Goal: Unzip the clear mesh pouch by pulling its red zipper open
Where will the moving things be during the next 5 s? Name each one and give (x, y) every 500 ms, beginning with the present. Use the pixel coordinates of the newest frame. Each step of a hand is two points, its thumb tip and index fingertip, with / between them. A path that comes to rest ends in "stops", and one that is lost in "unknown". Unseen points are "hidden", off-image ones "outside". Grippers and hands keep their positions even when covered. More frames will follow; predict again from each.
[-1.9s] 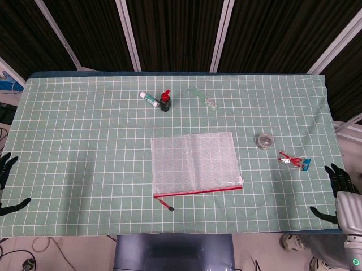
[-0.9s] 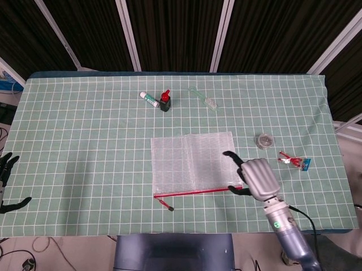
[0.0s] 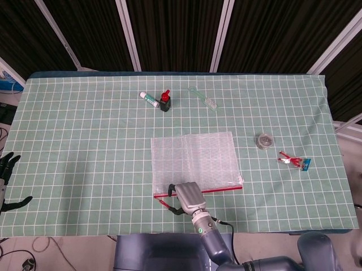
left robot hand: (32, 197)/(20, 156) (33, 197)/(21, 156) (33, 197)/(21, 156) (33, 197)/(22, 156) (33, 197)/(22, 156) (33, 197)/(22, 156) (37, 193)/(26, 152) (60, 177)/(56, 138) (106, 157)/(112, 129) (142, 157)/(148, 141) (156, 162)/(160, 153)
right robot hand: (169, 208)/(170, 195) (165, 211)/(164, 199) (164, 209)/(165, 200) (165, 207)/(167, 201) (168, 205)/(168, 202) (169, 204)/(169, 201) (168, 193)/(167, 190) (165, 178)/(163, 175) (162, 168)/(161, 165) (165, 164)/(164, 161) (168, 163)/(167, 160)

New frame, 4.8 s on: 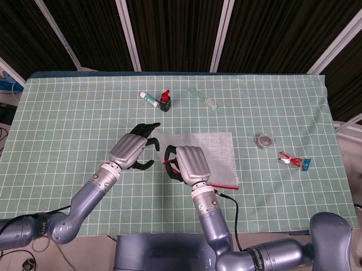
clear mesh pouch with red zipper: (197, 158) (198, 158) (198, 158) (199, 158) (200, 156) (199, 150) (195, 144) (190, 142) (191, 140) (184, 141) (183, 170)
left robot hand: (153, 161)/(158, 150) (160, 164)/(163, 156) (164, 164)/(166, 160) (166, 163)/(167, 160) (169, 157)/(170, 154) (175, 148)/(176, 145) (174, 140)/(175, 137) (158, 132)/(159, 128) (136, 133)/(137, 129) (124, 134)/(125, 130) (113, 149)/(113, 124)
right robot hand: (167, 163)/(166, 160) (170, 163)/(169, 160) (173, 163)/(171, 160) (175, 163)/(173, 160) (181, 165)/(180, 161) (193, 165)/(192, 162) (203, 162)/(202, 159) (230, 151)/(230, 148) (256, 143)/(255, 141) (262, 142)/(263, 139) (263, 155)/(278, 129)

